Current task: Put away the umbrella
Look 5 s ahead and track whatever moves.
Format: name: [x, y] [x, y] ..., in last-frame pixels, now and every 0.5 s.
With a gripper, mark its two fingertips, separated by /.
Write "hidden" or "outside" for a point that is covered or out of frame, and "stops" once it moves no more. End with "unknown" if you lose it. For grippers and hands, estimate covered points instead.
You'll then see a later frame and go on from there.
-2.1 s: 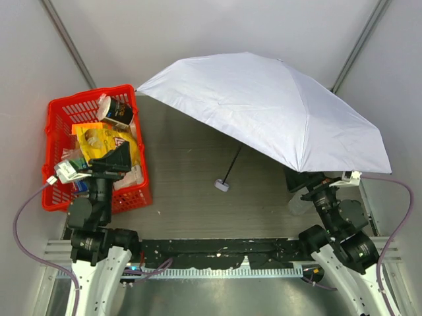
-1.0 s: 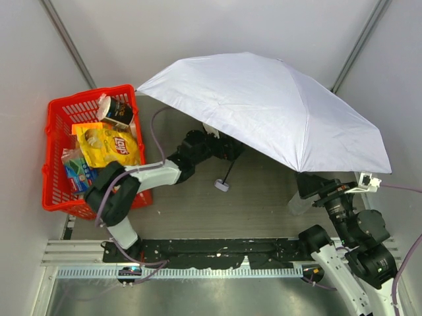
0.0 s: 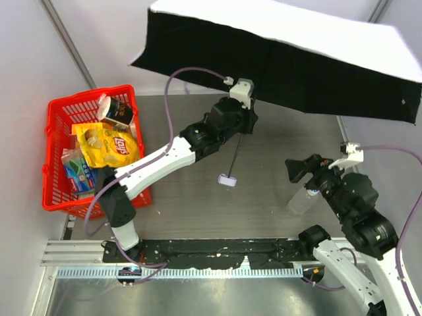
lavender umbrella with black lining: [278, 66] [269, 58] [276, 77] [269, 86] [264, 105] [267, 110] [269, 102] [268, 82] stops
robot's left gripper: [254, 115]/[257, 116] [248, 112]/[250, 113] [253, 127]/[255, 128] [227, 134]/[246, 139] [267, 149]/[273, 152] [252, 134]/[258, 138] [270, 149]/[270, 150] [266, 146]/[266, 146] [264, 148]/[265, 148] [268, 146]/[268, 145] [269, 148]/[269, 148]
robot's right gripper: [287, 160]/[307, 163] [261, 95]/[277, 103] [259, 91]/[259, 91] [258, 94]/[258, 94] [262, 94]/[262, 94] [260, 98]/[260, 98] [260, 96]/[260, 96] [265, 69]/[267, 75] [264, 58]/[267, 67] [273, 57]/[273, 66] [278, 57]/[279, 64]

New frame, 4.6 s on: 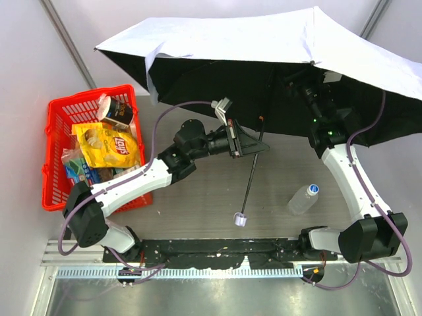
lavender umbrella with black lining: [267, 82] [267, 80] [267, 80] [270, 87] [269, 97] [264, 96] [227, 75] [231, 77] [239, 83] [240, 81] [268, 64]
robot's left gripper: [268, 147]/[269, 147] [269, 147]/[269, 147] [267, 145]/[268, 145] [259, 155]/[260, 155] [262, 147]/[262, 148] [265, 157]/[265, 157] [260, 122]/[260, 122] [252, 129]/[253, 129] [251, 136]/[252, 136] [245, 136]/[246, 136] [251, 129]/[259, 126]
robot's right gripper: [276, 58]/[277, 67] [277, 55]/[278, 61] [271, 58]/[271, 60] [285, 76]/[284, 79] [283, 58]/[281, 60] [274, 65]/[276, 65] [248, 104]/[248, 104] [238, 74]/[250, 76] [223, 83]/[228, 82] [225, 84]/[226, 84] [259, 68]/[259, 68]

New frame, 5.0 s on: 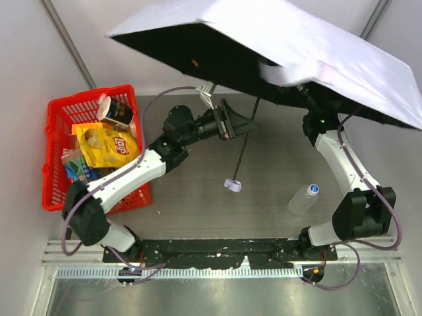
lavender umbrella with black lining: [270, 63] [280, 65] [280, 52] [278, 56] [269, 78] [264, 80] [269, 74] [277, 66] stops
robot's left gripper: [253, 128]/[261, 126] [261, 127]/[262, 127] [277, 131]/[282, 132] [280, 134]/[281, 135] [257, 131]/[259, 132] [259, 131]/[261, 132] [260, 138]/[262, 139] [260, 139]/[262, 139] [261, 139]/[263, 139] [263, 133]/[265, 133] [252, 136]/[254, 137]
robot's right gripper: [260, 66]/[260, 66] [278, 54]/[277, 54] [283, 53]/[281, 53] [280, 59]/[275, 61] [277, 56]/[277, 62] [267, 54]/[270, 58] [270, 43]/[273, 46] [272, 54]/[283, 65] [270, 46]/[275, 54] [270, 42]/[272, 45] [259, 76]/[261, 79]

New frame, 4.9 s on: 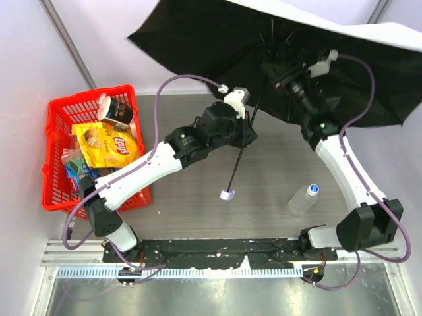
lavender umbrella with black lining: [278, 63] [270, 67] [265, 69] [269, 90] [271, 108] [259, 99] [232, 106] [244, 107] [232, 122] [237, 136] [241, 140]
robot's left gripper: [254, 133]/[256, 133] [246, 127]/[255, 129] [232, 149]/[245, 152] [232, 155]/[234, 155] [216, 168]/[218, 169] [215, 159]/[216, 160] [216, 135]/[224, 136] [168, 140]/[186, 145] [157, 136]/[176, 139] [174, 139]/[195, 140] [190, 125]/[202, 121]
robot's right gripper: [261, 65]/[263, 68] [248, 86]/[249, 89] [250, 79]/[251, 82] [251, 82]/[252, 86] [243, 107]/[244, 110] [227, 103]/[228, 106] [211, 116]/[213, 118] [221, 94]/[222, 96] [223, 162]/[224, 164] [227, 170]/[229, 171] [228, 153]/[229, 150]

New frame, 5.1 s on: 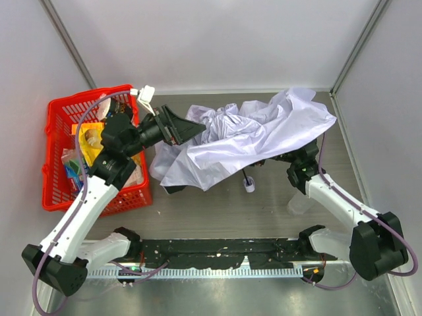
lavender umbrella with black lining: [242, 138] [245, 140] [248, 142] [240, 144] [225, 146] [218, 148] [210, 148] [203, 146] [199, 149] [206, 148] [215, 145]
robot's left gripper: [196, 125]/[205, 125] [207, 122]/[216, 125] [232, 125]/[241, 127] [231, 119]/[232, 119] [209, 122]/[211, 122] [203, 125]/[206, 125] [192, 126]/[195, 126] [189, 125]/[192, 126] [211, 125]/[214, 126] [227, 121]/[229, 122] [220, 116]/[223, 116]
robot's right gripper: [229, 154]/[230, 151] [230, 158]/[231, 154] [230, 161]/[230, 158] [228, 157]/[229, 153] [222, 168]/[230, 160] [219, 172]/[228, 163] [238, 165]/[252, 159] [252, 146]/[267, 139] [227, 134]/[229, 132] [230, 147]/[245, 137] [239, 153]/[256, 151]

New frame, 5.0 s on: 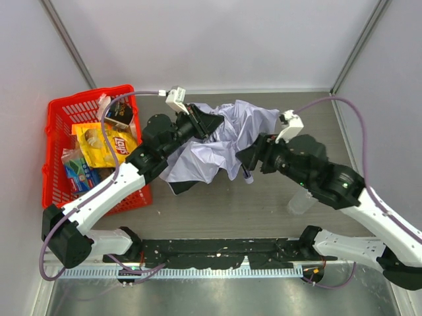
lavender umbrella with black lining: [216, 145] [212, 146] [210, 150] [213, 150] [213, 154] [213, 154] [209, 153] [212, 149] [218, 150] [212, 148] [201, 151]
robot's left gripper: [220, 116]/[223, 116] [210, 114]/[213, 113] [212, 118]/[215, 117] [214, 120]/[217, 119] [214, 128]/[216, 127] [212, 127]/[215, 126] [206, 128]/[209, 127] [200, 122]/[203, 122] [206, 120]/[208, 119] [203, 118]/[205, 118] [192, 120]/[195, 118]
robot's right gripper: [237, 153]/[254, 153] [258, 171]/[267, 171] [229, 157]/[242, 146] [210, 155]/[219, 148] [219, 156]/[236, 148] [257, 155]/[271, 154] [251, 159]/[262, 160] [262, 167]/[262, 167] [268, 164]/[270, 164] [272, 181]/[275, 175] [225, 150]/[238, 138]

